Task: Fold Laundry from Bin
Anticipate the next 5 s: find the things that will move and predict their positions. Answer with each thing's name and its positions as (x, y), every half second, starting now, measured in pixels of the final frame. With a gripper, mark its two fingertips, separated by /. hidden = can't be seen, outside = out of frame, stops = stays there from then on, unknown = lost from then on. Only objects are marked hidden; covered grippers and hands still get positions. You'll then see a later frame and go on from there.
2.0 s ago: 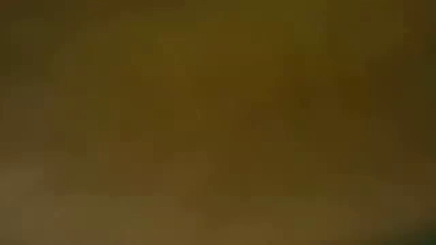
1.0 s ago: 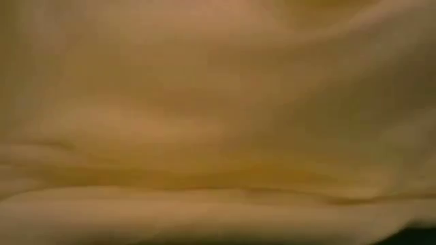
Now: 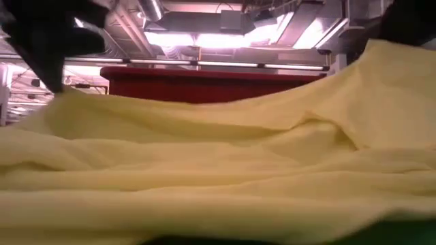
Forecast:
yellow shirt: (228, 162) (223, 168) (219, 170) (216, 168) (215, 169) (212, 171) (207, 174) stops
left gripper: (56, 93)/(61, 93) (83, 119)/(88, 119) (98, 108)/(103, 108) (80, 100)/(85, 100) (74, 100)/(80, 99) (80, 100)/(85, 99) (81, 100)/(86, 99) (83, 100)/(89, 99) stops
right gripper: (383, 50)/(390, 52) (393, 74)/(399, 76) (405, 83)/(411, 85) (419, 89)/(425, 89) (419, 91)/(428, 93) (409, 98)/(429, 103) (388, 95)/(406, 94) (366, 105)/(395, 105) (387, 133)/(417, 140) (400, 142)/(415, 145) (410, 147)/(415, 147)

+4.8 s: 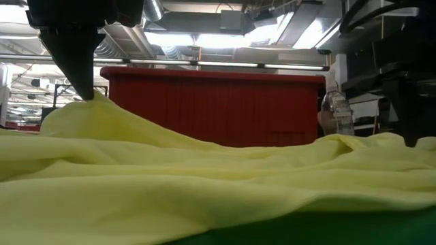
yellow shirt: (207, 174) (207, 174) (207, 174) (213, 169) (207, 164) (203, 163) (203, 164) (204, 169) (204, 172) (208, 174) (211, 176)
left gripper: (87, 101)/(92, 100) (86, 101)/(92, 100) (84, 101)/(90, 100) (82, 82)/(88, 82) (47, 70)/(54, 69) (56, 40)/(65, 39) (38, 48)/(50, 48) (25, 93)/(33, 91) (21, 122)/(29, 120) (23, 140)/(32, 139) (25, 140)/(33, 139)
right gripper: (408, 147)/(414, 147) (414, 144)/(420, 143) (428, 126)/(433, 125) outside outside outside outside outside outside outside (378, 130)/(399, 132)

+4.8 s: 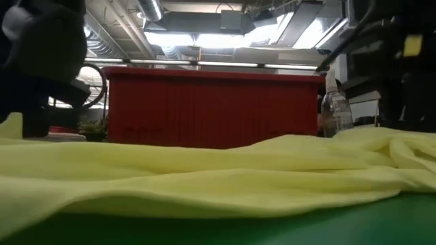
yellow shirt: (211, 176) (211, 176) (211, 176) (208, 177) (204, 180) (204, 180) (204, 180) (204, 180) (203, 178) stops
left gripper: (27, 147)/(37, 146) (21, 130)/(28, 129) (17, 120)/(23, 118) outside outside outside (1, 155)/(8, 149) (1, 151)/(6, 147) outside outside outside
right gripper: (390, 135)/(413, 137) (360, 122)/(378, 123) (349, 128)/(360, 129) (365, 151)/(370, 150) (373, 152)/(379, 151) stops

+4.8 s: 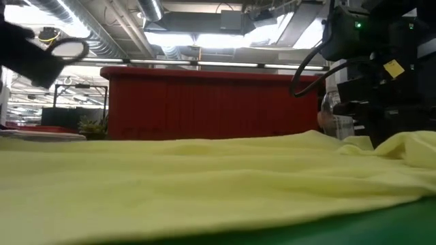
yellow shirt: (200, 179) (200, 181) (200, 181) (200, 182) (202, 182) (205, 180) (207, 179) (208, 178) stops
left gripper: outside outside (59, 131)/(75, 133) (63, 154)/(71, 153) (76, 158)/(81, 157) (82, 158)/(86, 157) (86, 157)/(90, 156) (90, 155)/(94, 154) (85, 148)/(91, 148) (69, 134)/(76, 134) (57, 139)/(68, 140)
right gripper: (376, 152)/(381, 152) (377, 153)/(383, 152) (377, 153)/(383, 152) (377, 153)/(383, 152) (380, 154)/(387, 152) (371, 120)/(397, 119) (372, 124)/(395, 123) (376, 139)/(389, 138) (379, 146)/(385, 145) (378, 139)/(384, 139) (378, 138)/(384, 137)

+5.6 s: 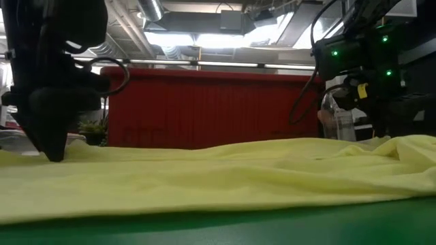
left gripper: (54, 162)/(61, 161) (48, 158)/(53, 157) (19, 149)/(25, 148) (4, 150)/(11, 149) (42, 137)/(49, 136) (87, 133)/(96, 132) (114, 147)/(123, 147) (102, 154)/(113, 153) (108, 150)/(117, 149) (127, 135)/(137, 133) (147, 120)/(157, 118)
right gripper: (378, 138)/(384, 137) (378, 138)/(384, 137) (390, 145)/(396, 144) (391, 145)/(398, 144) (378, 141)/(392, 141) (365, 141)/(384, 142) (362, 147)/(378, 150) (373, 152)/(383, 152) (389, 147)/(400, 147) (403, 137)/(416, 137) (418, 128)/(431, 128)

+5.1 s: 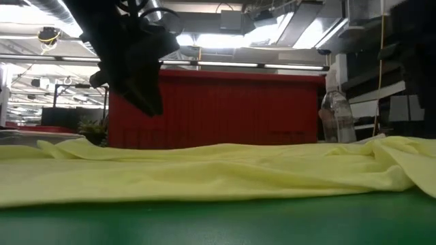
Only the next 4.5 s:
right gripper: (421, 126)/(435, 126) outside (429, 148)/(435, 146) (429, 150)/(435, 147) outside outside (379, 95)/(385, 92) (367, 107)/(372, 105) (355, 120)/(360, 118) (343, 132)/(347, 131)

